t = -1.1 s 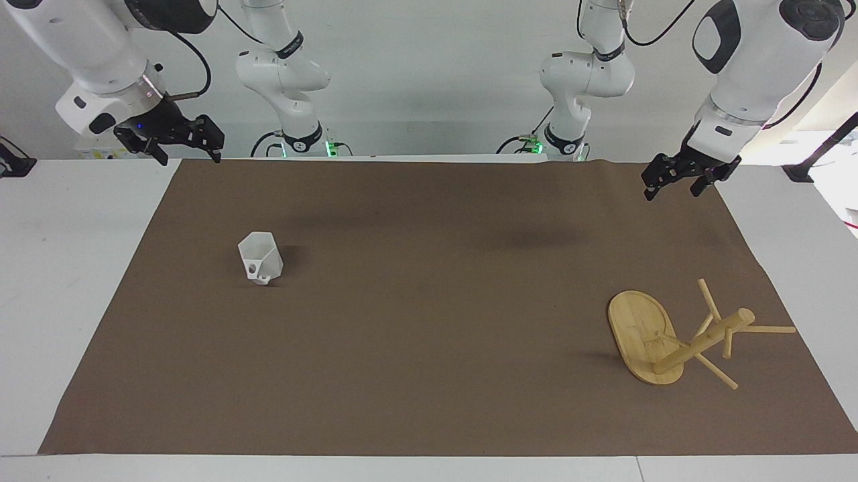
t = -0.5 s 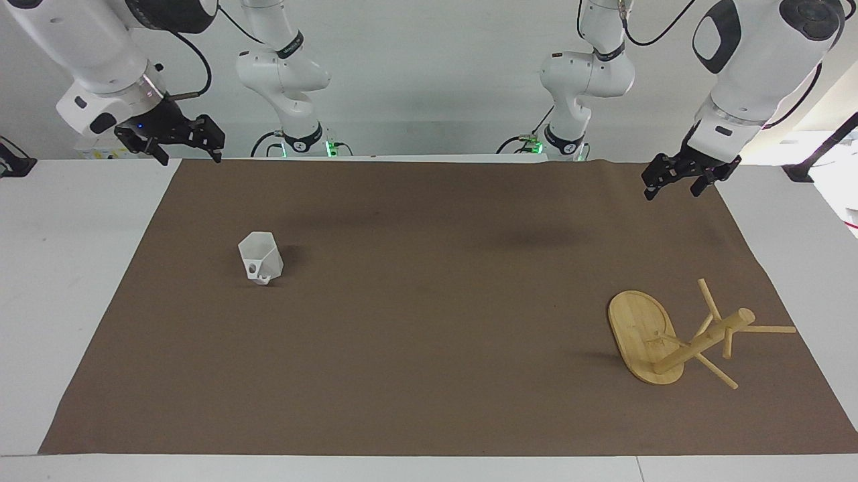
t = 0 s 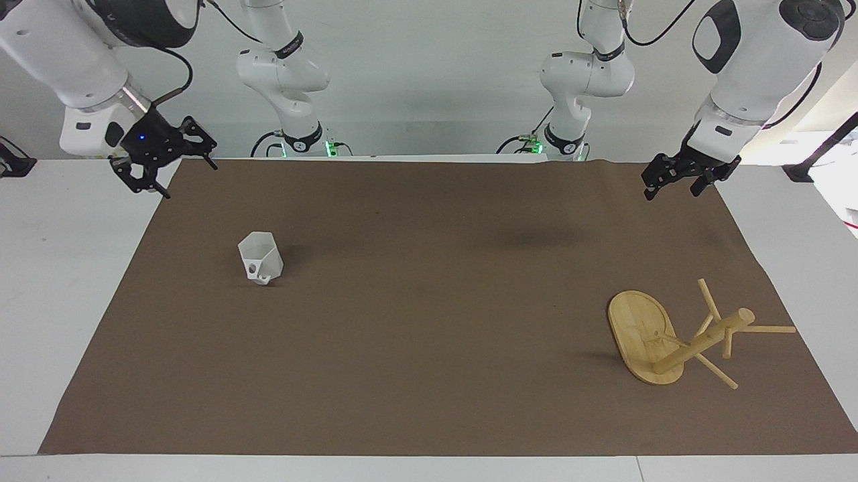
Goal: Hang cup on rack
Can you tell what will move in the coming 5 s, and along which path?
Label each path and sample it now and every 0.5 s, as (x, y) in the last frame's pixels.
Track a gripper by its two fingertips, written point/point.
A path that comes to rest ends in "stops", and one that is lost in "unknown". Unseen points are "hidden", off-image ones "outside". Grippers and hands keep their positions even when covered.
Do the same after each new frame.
white faceted cup: (261, 257) (261, 257) (261, 257) (261, 257) (261, 257) (262, 256) (266, 252) (283, 252) (376, 251) (473, 243) (501, 238)
robot's left gripper: (652, 197)/(695, 193) (654, 198)/(697, 194) (680, 213)/(724, 207) (678, 218)/(722, 211) (678, 218)/(722, 211) (678, 218)/(722, 211) (677, 218)/(722, 211) (677, 218)/(722, 211) (677, 218)/(722, 211) (648, 217)/(692, 210) (534, 210)/(575, 203)
robot's right gripper: (171, 190)/(216, 166) (163, 259)/(184, 221) (207, 274)/(215, 241) (243, 271)/(250, 240) (256, 276)/(262, 245) (263, 273)/(268, 243) (281, 270)/(283, 240) (293, 267)/(294, 244) (395, 270)/(393, 242) (493, 264)/(495, 234) (507, 258)/(510, 230)

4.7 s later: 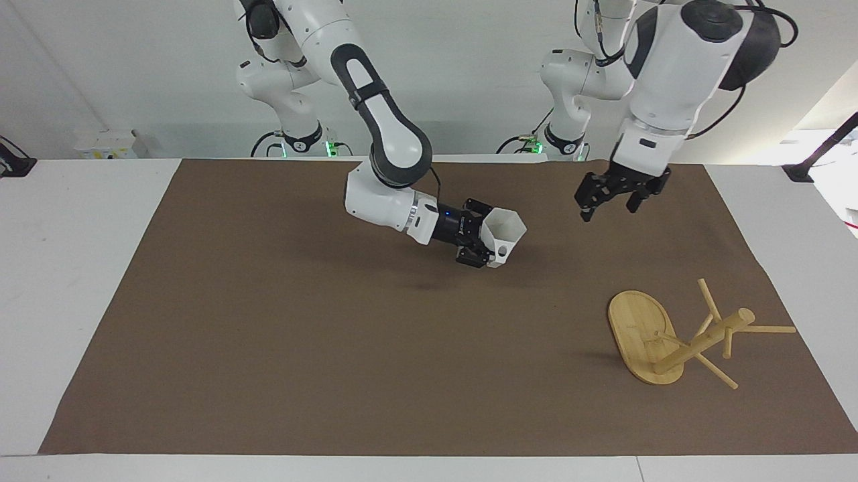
white faceted cup: (501, 237) (501, 238) (501, 239) (500, 241) (514, 261) (559, 305) (595, 315) (627, 327) (646, 335) (659, 349) (660, 350)
robot's left gripper: (592, 219)/(634, 210) (518, 216)/(556, 210) (516, 227)/(532, 224) (518, 229)/(520, 229) (522, 242)/(523, 242) (578, 291)/(579, 291) (607, 296)/(608, 296) (632, 308)/(633, 307) (651, 315)/(651, 315) (665, 312)/(666, 303) (696, 299)/(692, 282)
robot's right gripper: (506, 258)/(508, 229) (506, 259)/(509, 231) (507, 259)/(510, 231) (506, 261)/(510, 233) (494, 267)/(501, 231) (408, 286)/(417, 253) (322, 310)/(335, 277) (243, 315)/(262, 280) (199, 281)/(233, 245) (173, 191)/(221, 176) (171, 150)/(222, 147)

